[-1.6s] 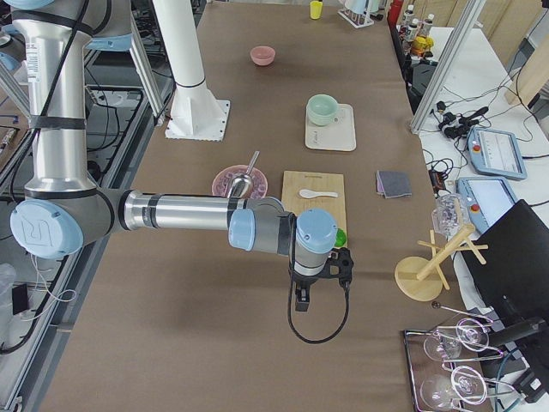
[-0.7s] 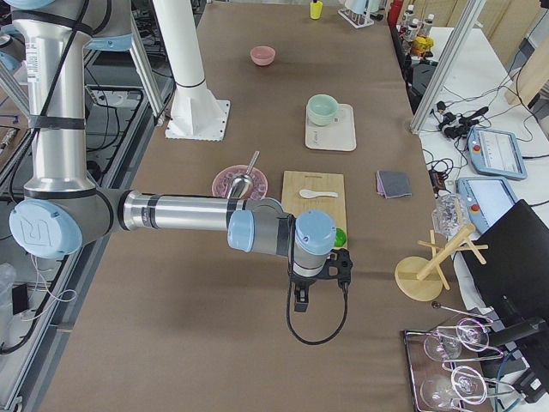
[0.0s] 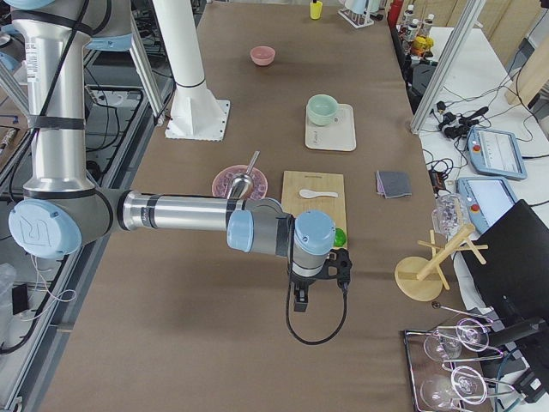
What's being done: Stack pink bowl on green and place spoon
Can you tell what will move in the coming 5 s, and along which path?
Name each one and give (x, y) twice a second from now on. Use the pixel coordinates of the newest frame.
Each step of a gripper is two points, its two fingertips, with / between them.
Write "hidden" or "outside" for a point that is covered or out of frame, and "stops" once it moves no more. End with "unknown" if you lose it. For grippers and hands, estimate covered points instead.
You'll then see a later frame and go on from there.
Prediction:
robot's left gripper: outside/(310, 1) outside/(311, 1) outside/(311, 1) outside/(311, 1) outside/(312, 0) outside outside/(316, 2) (316, 3)/(314, 7) (308, 14)/(308, 19) (286, 29)/(286, 34) (270, 40)/(269, 43)
robot's right gripper: (299, 272)/(298, 303) (299, 271)/(298, 303) (299, 271)/(299, 303) (299, 270)/(299, 302) (299, 270)/(299, 302) (300, 269)/(300, 301) (303, 265)/(304, 296) (307, 252)/(310, 283) (313, 233)/(316, 263) (320, 217)/(317, 246) (322, 202)/(320, 230)

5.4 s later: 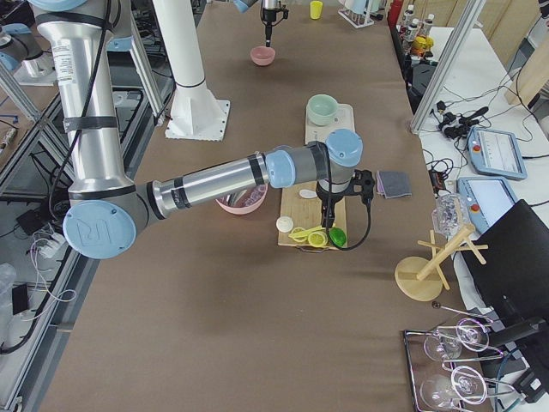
small pink bowl: (262, 56) (262, 56) (263, 55) (264, 53) (266, 51) (277, 49) (300, 54) (310, 58) (316, 62) (321, 65) (322, 67)
robot's left gripper: (265, 42)/(264, 45) (263, 45)/(262, 47) (261, 47)/(261, 50) (261, 48)/(261, 48) (265, 43)/(265, 43) (280, 47)/(280, 47) (295, 49)/(296, 49) (306, 53)/(307, 53) (312, 57)/(312, 57) (312, 58)/(313, 58) (314, 61)/(314, 61)
robot's right gripper: (324, 197)/(324, 223) (324, 197)/(325, 223) (324, 195)/(325, 222) (324, 195)/(325, 221) (324, 194)/(325, 220) (327, 177)/(329, 198) (329, 176)/(330, 195) (325, 183)/(327, 200) (323, 189)/(325, 204) (323, 193)/(325, 201) (327, 193)/(327, 194)

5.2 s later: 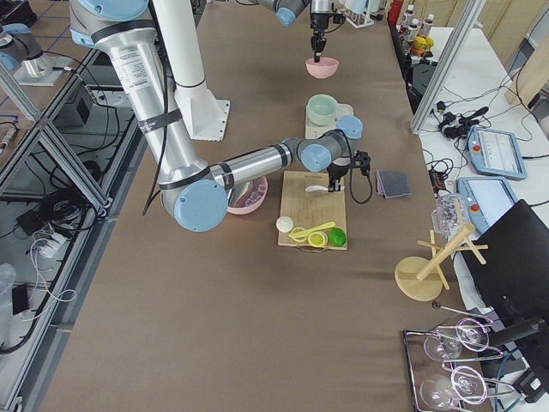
small pink bowl: (323, 68) (322, 79) (323, 92) (324, 95) (326, 97) (327, 99) (325, 100) stops
white spoon: (321, 189) (325, 182) (327, 177) (328, 176) (328, 175) (328, 174) (329, 170) (330, 168) (331, 162) (331, 154) (332, 144)
robot's left gripper: (314, 61)/(314, 61) (313, 71)/(313, 71) (315, 85)/(316, 85) (317, 88)/(317, 88) (319, 91)/(320, 91) (319, 91)/(320, 91) (318, 92)/(318, 93) stops
robot's right gripper: (330, 189)/(331, 191) (335, 180)/(335, 182) (336, 178)/(336, 179) (336, 177)/(337, 178) (337, 176)/(337, 177) (337, 175)/(337, 177) (338, 171)/(339, 173) (339, 170)/(339, 171) (340, 166)/(340, 168) (342, 156)/(342, 157) (342, 149)/(342, 151)

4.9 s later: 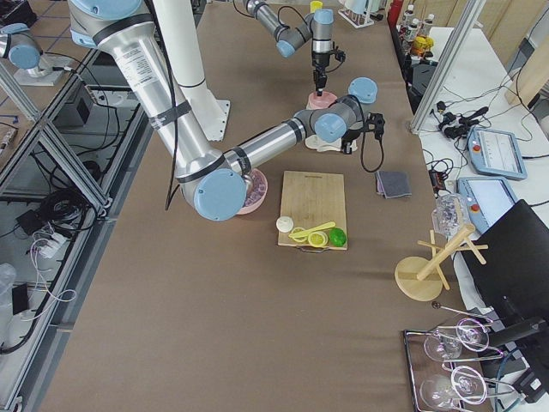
white spoon: (332, 148) (330, 124) (328, 101) (329, 94) (327, 93) (327, 97) (329, 106) stops
robot's left gripper: (316, 94)/(316, 95) (316, 89)/(321, 93) (324, 76)/(330, 80) (326, 56)/(331, 58) (325, 52)/(330, 55) (325, 52)/(329, 55) (325, 52)/(329, 55) (331, 46)/(334, 50) (335, 17)/(334, 24) (327, 0)/(325, 7) (319, 3)/(319, 9)
robot's right gripper: (342, 151)/(342, 152) (344, 135)/(344, 136) (338, 102)/(338, 104) (332, 93)/(332, 95) (334, 92)/(334, 93) (335, 90)/(334, 94) (337, 81)/(333, 100) (336, 101)/(336, 119) (336, 154)/(343, 172) (312, 213)/(316, 239) (296, 234)/(296, 262)

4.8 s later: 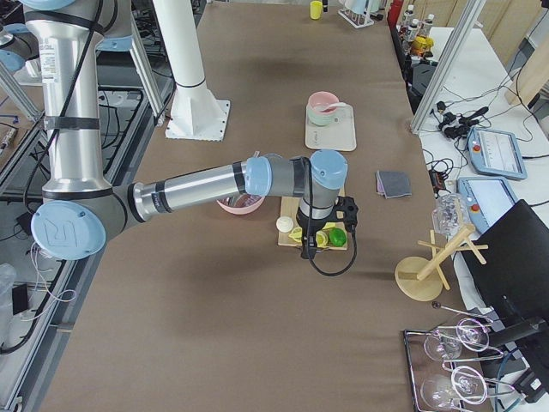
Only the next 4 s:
robot's left gripper: (322, 3)/(322, 9) (315, 0)/(315, 7) outside/(312, 2) stops
robot's right gripper: (304, 226)/(306, 254) (288, 242)/(286, 271) (277, 250)/(275, 279) (280, 249)/(277, 278) (287, 251)/(286, 281) (294, 251)/(293, 281) stops

